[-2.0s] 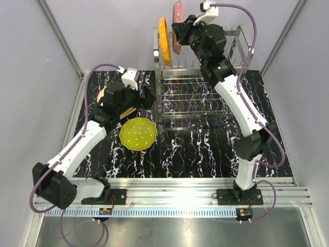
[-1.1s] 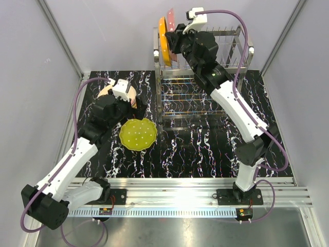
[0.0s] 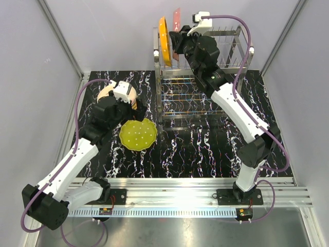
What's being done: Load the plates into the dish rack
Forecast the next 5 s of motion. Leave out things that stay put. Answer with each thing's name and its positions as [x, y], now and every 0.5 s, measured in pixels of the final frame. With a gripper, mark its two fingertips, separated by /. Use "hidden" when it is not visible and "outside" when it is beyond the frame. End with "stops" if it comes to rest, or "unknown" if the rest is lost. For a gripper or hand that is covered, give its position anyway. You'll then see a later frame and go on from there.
pink polka-dot plate: [176, 34] [175, 35] [174, 38] [175, 41] [174, 41] stops
robot's left gripper: [129, 102]/[146, 107] [129, 102]/[146, 107] [129, 102]/[146, 107] [129, 102]/[146, 107] [129, 102]/[146, 107] [128, 102]/[146, 107] [115, 102]/[134, 105] [98, 120]/[118, 119] [96, 120]/[115, 119] [88, 122]/[109, 118] [81, 124]/[102, 118]
robot's right gripper: [172, 32]/[175, 32] [170, 32]/[172, 31] [173, 37]/[175, 37] [173, 38]/[175, 38] [173, 35]/[178, 35] [174, 32]/[182, 32] [190, 63]/[199, 58] [174, 146]/[181, 139] [150, 164]/[158, 155] [135, 158]/[143, 148] [133, 153]/[139, 145]

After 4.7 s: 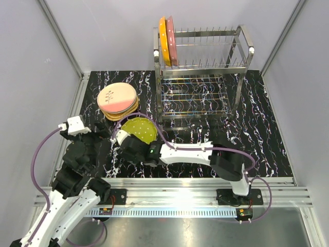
green polka-dot plate: [138, 134] [139, 134] [140, 134] [146, 137] [157, 143] [167, 144] [172, 145] [172, 145] [174, 146] [172, 148] [169, 149]
robot's left gripper: [81, 124]/[102, 118] [82, 124]/[102, 118] [82, 124]/[103, 118] [87, 123]/[108, 119] [98, 122]/[119, 120] [132, 129]/[148, 131] [149, 143]/[161, 142] [157, 146]/[166, 144] [162, 146]/[165, 145] [160, 145]/[163, 144] [158, 146]/[160, 146]
robot's right gripper: [132, 156]/[138, 147] [133, 155]/[138, 147] [135, 153]/[137, 149] [140, 153]/[141, 153] [150, 160]/[150, 159] [160, 158]/[161, 158] [161, 155]/[161, 155] [161, 155]/[161, 155] [160, 157]/[161, 157] [158, 157]/[160, 156] [157, 158]/[165, 154]

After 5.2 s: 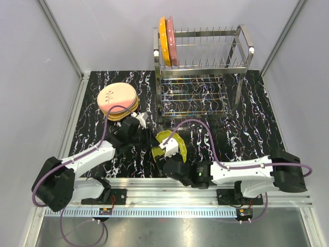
green polka-dot plate: [169, 149] [168, 149] [168, 149] [167, 149] [167, 148] [170, 149] [173, 151] [179, 145] [186, 127] [195, 85] [199, 56]
robot's left gripper: [157, 145]/[160, 144] [156, 145]/[158, 144] [154, 146]/[156, 145] [154, 144]/[157, 143] [157, 138]/[163, 135] [155, 132]/[168, 129] [147, 120]/[162, 119] [126, 116]/[144, 118] [121, 125]/[139, 128] [119, 123]/[137, 126] [117, 122]/[135, 125]
robot's right gripper: [157, 162]/[168, 155] [153, 171]/[167, 161] [158, 167]/[172, 157] [161, 164]/[169, 159] [163, 161]/[166, 159] [167, 162]/[170, 160] [171, 161]/[174, 159] [177, 150]/[180, 149] [178, 128]/[182, 127] [191, 87]/[195, 85] [193, 47]/[198, 45]

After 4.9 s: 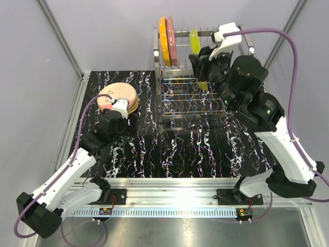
green polka-dot plate: [198, 60] [201, 36] [196, 33] [190, 29] [187, 27] [186, 28] [181, 32] [180, 36] [179, 39] stops
robot's right gripper: [192, 54]/[196, 52] [195, 25]/[199, 24] [190, 20]/[193, 20] [185, 16]/[188, 15] [184, 11]/[187, 11] [184, 12]/[187, 12] [177, 17]/[180, 18] [176, 24]/[179, 25] [176, 24]/[180, 25] [178, 17]/[185, 18] [189, 21]/[198, 22]

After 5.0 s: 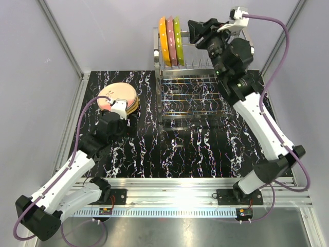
robot's left gripper: [117, 122]/[135, 125] [110, 121]/[130, 123] [102, 121]/[121, 119] [102, 120]/[118, 112] [100, 119]/[113, 108] [98, 117]/[108, 106] [100, 113]/[106, 105] [102, 108]/[102, 108] [101, 107]/[101, 107] [100, 110]/[100, 110] [98, 113]/[100, 111]
robot's right gripper: [190, 21]/[199, 23] [192, 67]/[202, 63] [191, 127]/[194, 123] [192, 150]/[194, 148] stops

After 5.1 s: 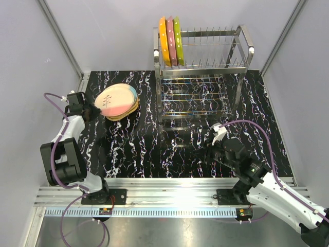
cream and pink plate with twig motif: [114, 101] [115, 101] [115, 101] [114, 101] [114, 101] [113, 101] [112, 101] [110, 101] stops
robot's left gripper: [98, 113]/[100, 111] [96, 116]/[103, 107] [101, 117]/[108, 106] [104, 114]/[108, 106] [104, 113]/[107, 107] [102, 112]/[105, 107] [99, 107]/[101, 105] [98, 107]/[99, 105] [97, 106]/[98, 105] [95, 105]/[95, 103] [97, 102]/[98, 101]

